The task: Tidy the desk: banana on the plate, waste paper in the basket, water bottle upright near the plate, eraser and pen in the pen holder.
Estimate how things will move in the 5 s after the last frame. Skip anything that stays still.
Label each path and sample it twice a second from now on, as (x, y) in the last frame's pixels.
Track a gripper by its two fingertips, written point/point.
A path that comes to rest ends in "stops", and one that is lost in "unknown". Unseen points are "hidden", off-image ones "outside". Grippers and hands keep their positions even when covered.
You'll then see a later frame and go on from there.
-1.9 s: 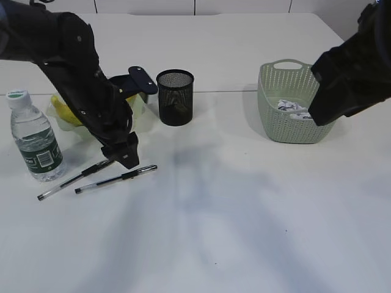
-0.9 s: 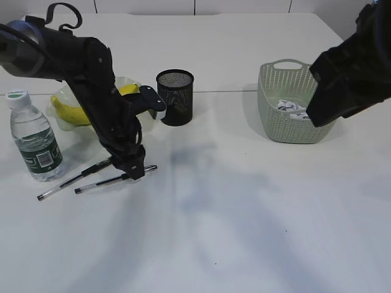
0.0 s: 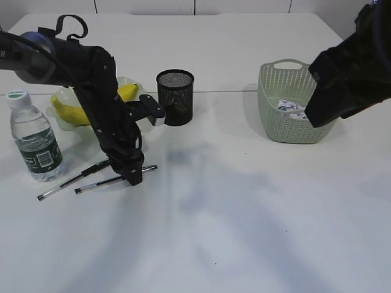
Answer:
clear pen with black grip: (116, 179) (116, 179) (116, 179) (116, 179) (116, 179) (117, 182) (120, 178) (129, 160) (155, 108) (169, 74) (167, 62)
robot's left gripper: (135, 169)/(143, 183) (138, 171)/(144, 183) (138, 172)/(144, 183) (139, 172)/(145, 181) (139, 174)/(143, 182) (138, 181)/(139, 183) (142, 176)/(142, 177) (151, 160)/(152, 161) (181, 99)/(182, 101) (186, 46)/(188, 47) (181, 20)/(183, 20)
robot's right gripper: (312, 121)/(336, 114) (312, 121)/(336, 114) (312, 121)/(336, 114) (312, 121)/(336, 114) (313, 121)/(335, 114) (313, 121)/(335, 113) (313, 121)/(335, 113) (313, 121)/(335, 113) (313, 121)/(335, 113) (313, 121)/(335, 113) (307, 127)/(330, 119)

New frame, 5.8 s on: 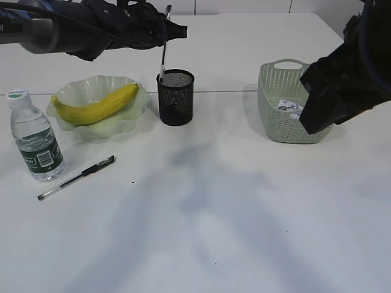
clear pen with black grip: (165, 44) (164, 44) (162, 45) (163, 47) (163, 50) (164, 53) (175, 72) (184, 86) stops
robot's left gripper: (175, 27)/(177, 27) (171, 24)/(173, 24) (168, 26)/(170, 26) (170, 29)/(172, 29) (171, 33)/(173, 33) (172, 37)/(174, 37) (172, 41)/(178, 41) (170, 35)/(180, 35) (169, 6)/(179, 8) (134, 10)/(144, 14) (112, 65)/(121, 70)

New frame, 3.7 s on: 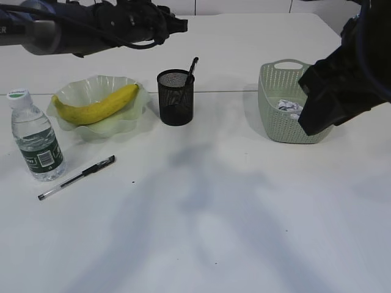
robot's left gripper: (171, 18)/(181, 19) outside (127, 33)/(137, 37) (107, 75)/(116, 80) (119, 116)/(127, 121) (115, 136)/(123, 142) (113, 148)/(121, 154) (108, 148)/(116, 154) (109, 157)/(117, 163) (111, 163)/(118, 168) (111, 163)/(118, 168)

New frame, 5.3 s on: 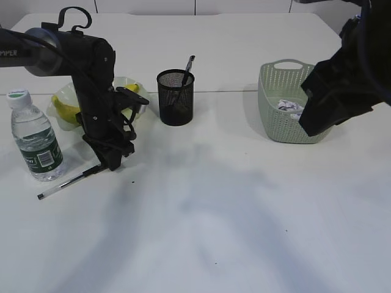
clear pen with black grip: (77, 178) (77, 178) (77, 178) (77, 178) (78, 180) (80, 183) (87, 162) (107, 132) (133, 103) (144, 70) (153, 44)
robot's left gripper: (113, 163)/(120, 168) (114, 162)/(121, 167) (115, 162)/(122, 168) (115, 164)/(122, 169) (116, 166)/(119, 169) (117, 168)/(119, 170) (123, 142)/(125, 144) (140, 108)/(143, 109) (157, 75)/(160, 76) (162, 33)/(166, 34) outside

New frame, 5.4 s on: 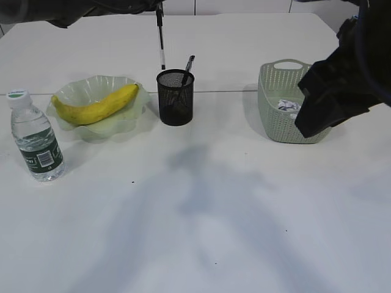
clear pen with black grip: (161, 33) (160, 39) (161, 51) (162, 62) (164, 63) (166, 71) (169, 78) (170, 82) stops
robot's left gripper: outside outside (166, 11)/(169, 11) (167, 23)/(171, 23) (167, 26)/(173, 25) (166, 26)/(175, 25) (169, 27)/(176, 26) (110, 38)/(113, 38) (25, 29)/(27, 30) (1, 31)/(1, 31) outside
robot's right gripper: (302, 131)/(323, 122) (302, 131)/(323, 122) (302, 131)/(323, 122) (305, 130)/(326, 121) (303, 131)/(324, 122) (303, 131)/(324, 122) (308, 129)/(329, 120) (307, 128)/(328, 120) (303, 123)/(324, 115) (329, 100)/(351, 90) outside

